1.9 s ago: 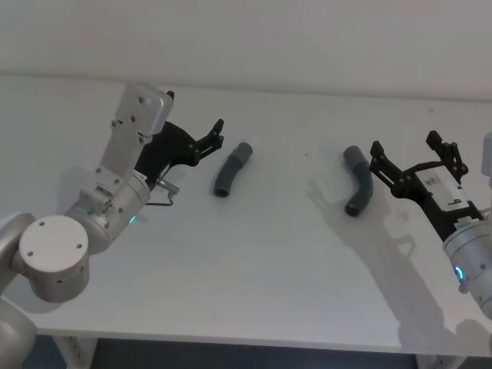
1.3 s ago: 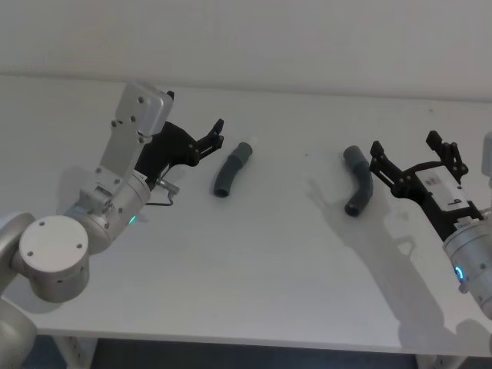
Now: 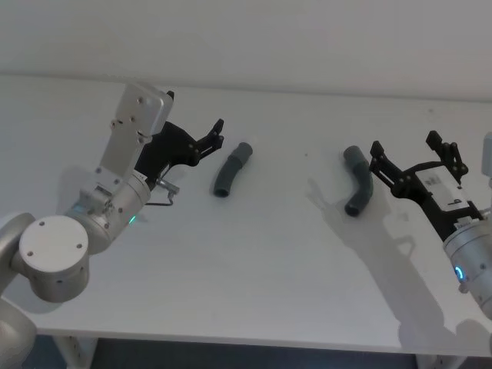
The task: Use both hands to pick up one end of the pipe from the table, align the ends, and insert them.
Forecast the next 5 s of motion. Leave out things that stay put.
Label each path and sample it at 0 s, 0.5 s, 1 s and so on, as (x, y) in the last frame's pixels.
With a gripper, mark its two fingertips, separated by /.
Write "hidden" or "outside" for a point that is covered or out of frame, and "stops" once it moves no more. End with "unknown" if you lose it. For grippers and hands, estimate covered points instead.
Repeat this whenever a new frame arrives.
robot's left gripper: (173, 95)/(221, 123) (173, 95)/(221, 123) (178, 98)/(224, 127) (188, 120)/(231, 149) (181, 142)/(224, 167) (186, 141)/(227, 165) (195, 140)/(234, 164) (204, 141)/(241, 165) (207, 142)/(243, 166) (213, 143)/(248, 168) (222, 148)/(246, 165)

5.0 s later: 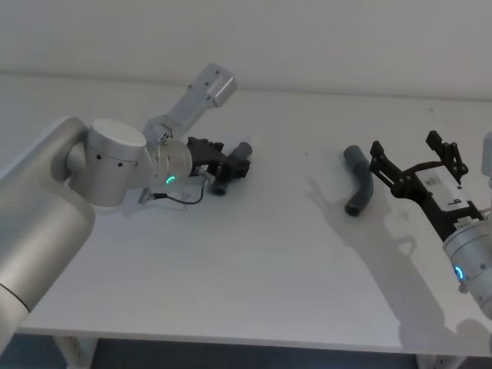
gray hose with white connector: (231, 166) (227, 162) (227, 162) (227, 162) (227, 162) (227, 162) (227, 162) (227, 162) (227, 162) (229, 159) (232, 155)
gray hose with open socket: (361, 180) (361, 180) (361, 180) (361, 180) (361, 180) (361, 180) (361, 180) (366, 181) (370, 180) stops
robot's right gripper: (376, 143)/(430, 132) (376, 143)/(430, 132) (374, 143)/(428, 131) (352, 150)/(402, 133) (344, 156)/(391, 142) (347, 163)/(392, 154) (348, 173)/(392, 164) (348, 177)/(391, 167) (354, 176)/(384, 169) (363, 175)/(376, 171) (364, 174)/(377, 170)

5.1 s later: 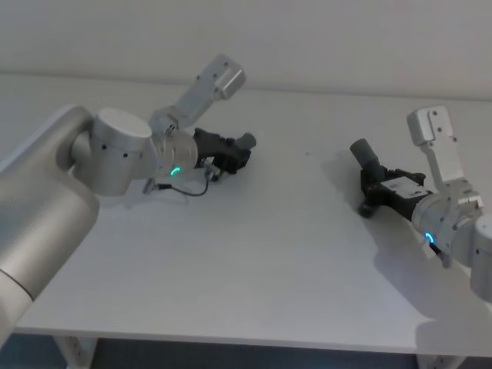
gray hose with white connector: (233, 154) (248, 125) (258, 120) (266, 125) (275, 135) (284, 144) (290, 148) (295, 151) stops
gray hose with open socket: (371, 177) (379, 165) (385, 168) (389, 182) (393, 186) (396, 189) (396, 185) (396, 181) (394, 177) (391, 174) (391, 171)
robot's left gripper: (234, 145)/(246, 154) (252, 115)/(263, 127) (264, 111)/(272, 125) (276, 117)/(282, 132) (288, 129)/(290, 145) (296, 138)/(297, 155) (305, 142)/(306, 158) (309, 145)/(309, 162) (307, 144)/(307, 161) (308, 143)/(308, 159) (311, 147)/(311, 163)
robot's right gripper: (364, 172)/(377, 168) (367, 157)/(380, 151) (371, 161)/(382, 151) (371, 183)/(380, 170) (378, 195)/(385, 181) (382, 189)/(390, 174) (382, 185)/(390, 171) (381, 180)/(390, 166) (380, 177)/(389, 163) (377, 174)/(385, 160) (377, 169)/(385, 154)

